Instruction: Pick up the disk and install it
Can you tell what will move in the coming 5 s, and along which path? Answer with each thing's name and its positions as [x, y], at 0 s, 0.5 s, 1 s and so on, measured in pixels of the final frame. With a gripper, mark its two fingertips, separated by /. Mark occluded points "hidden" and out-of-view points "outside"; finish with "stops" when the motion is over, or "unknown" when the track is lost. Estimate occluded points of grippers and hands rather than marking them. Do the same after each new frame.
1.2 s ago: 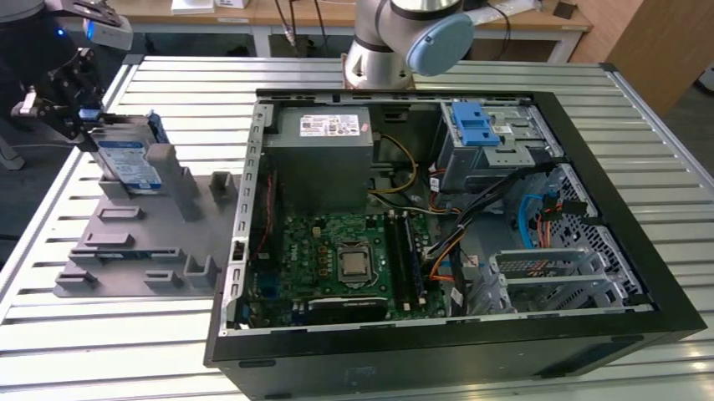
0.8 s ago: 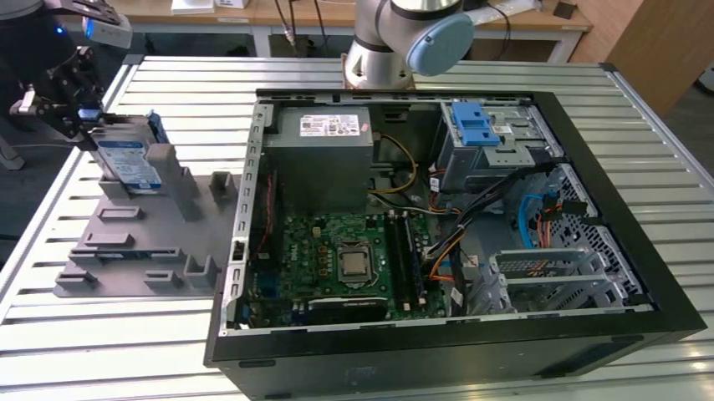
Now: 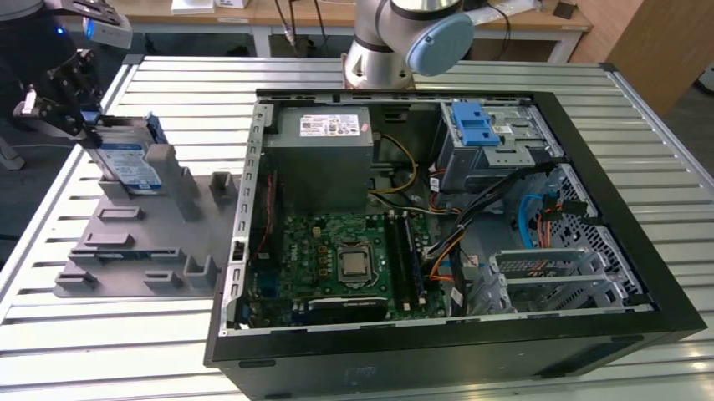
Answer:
hard disk in blue caddy: [137, 155] [135, 152] [133, 149] [131, 146] [129, 144] [127, 140] [125, 137] [123, 133] [121, 130] stops
gripper: [102, 136]/[94, 150] [101, 134]/[93, 148] [99, 131]/[91, 144] [97, 127]/[88, 141] [94, 123]/[85, 137] [92, 119]/[83, 133] [89, 115]/[80, 128] [86, 110]/[76, 124] [84, 107]/[74, 121] stops

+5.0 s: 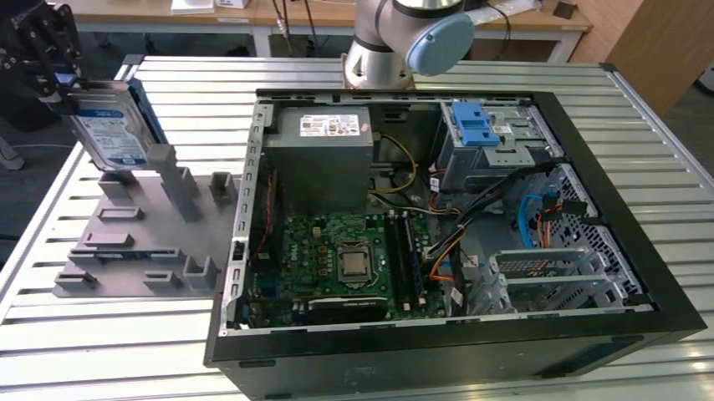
hard disk in blue caddy: [118, 126] [116, 122] [113, 118] [111, 115] [109, 111] [106, 106] [103, 101] [100, 96] [97, 90] [93, 85] [90, 79]
gripper: [81, 103]/[71, 117] [80, 101]/[70, 114] [77, 96]/[67, 110] [74, 91]/[63, 105] [70, 86]/[60, 100] [67, 81]/[56, 94] [63, 75]/[51, 88] [59, 69]/[47, 83] [55, 63]/[43, 77] [51, 56]/[39, 70] [47, 49]/[34, 63]

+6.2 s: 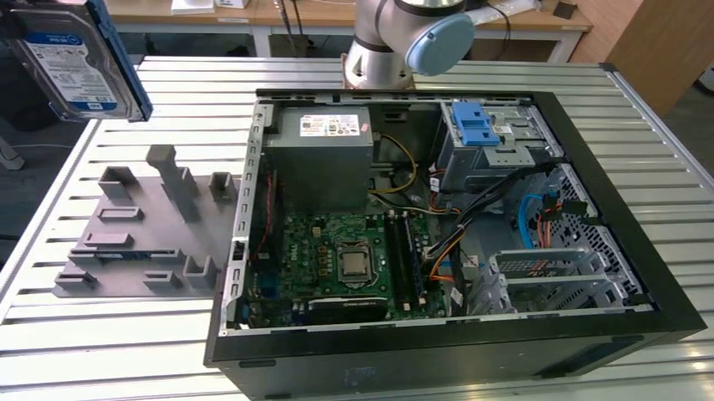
hard disk in blue caddy: [80, 62] [75, 54] [69, 44] [62, 33] [56, 22] [52, 16] [49, 18] [46, 22] [44, 26] [47, 29] [51, 31]
gripper: [34, 29]/[20, 42] [27, 18]/[12, 31] [19, 7]/[4, 19] outside outside outside outside outside outside outside outside

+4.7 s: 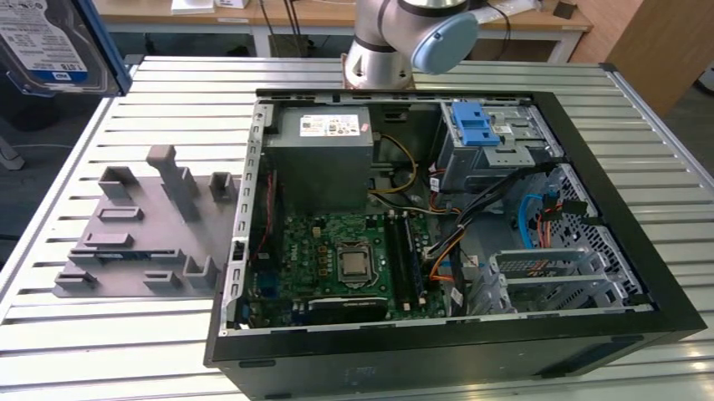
hard disk in blue caddy: [48, 30] [53, 32] [57, 33] [62, 35] [66, 37] [70, 38] [75, 40] [81, 40] [89, 41] [97, 42] [112, 47]
gripper: outside outside outside outside outside outside outside outside/[2, 2] outside/[13, 2] outside/[23, 5] outside/[40, 10]

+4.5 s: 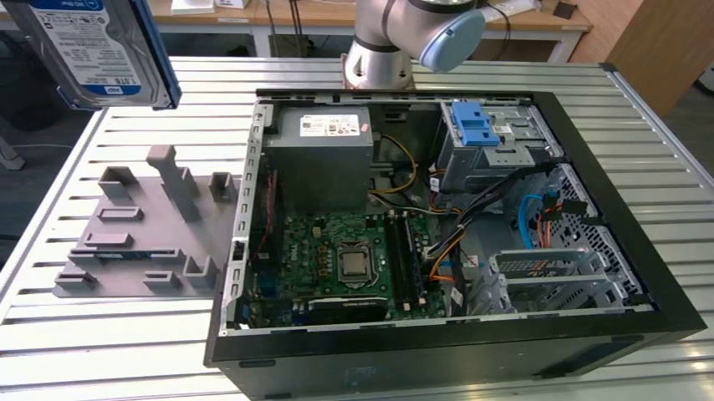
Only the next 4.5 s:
hard disk in blue caddy: [97, 42] [112, 47] [124, 50] [134, 51] [144, 53] [154, 54] [165, 55] [175, 56] [186, 57] [192, 58]
gripper: outside/[23, 5] outside/[40, 10] outside/[50, 12] outside/[60, 14] [85, 1]/[71, 16] [96, 3]/[83, 18] [108, 4]/[95, 20] [121, 5]/[109, 21] [134, 6]/[122, 22] [147, 7]/[136, 23]

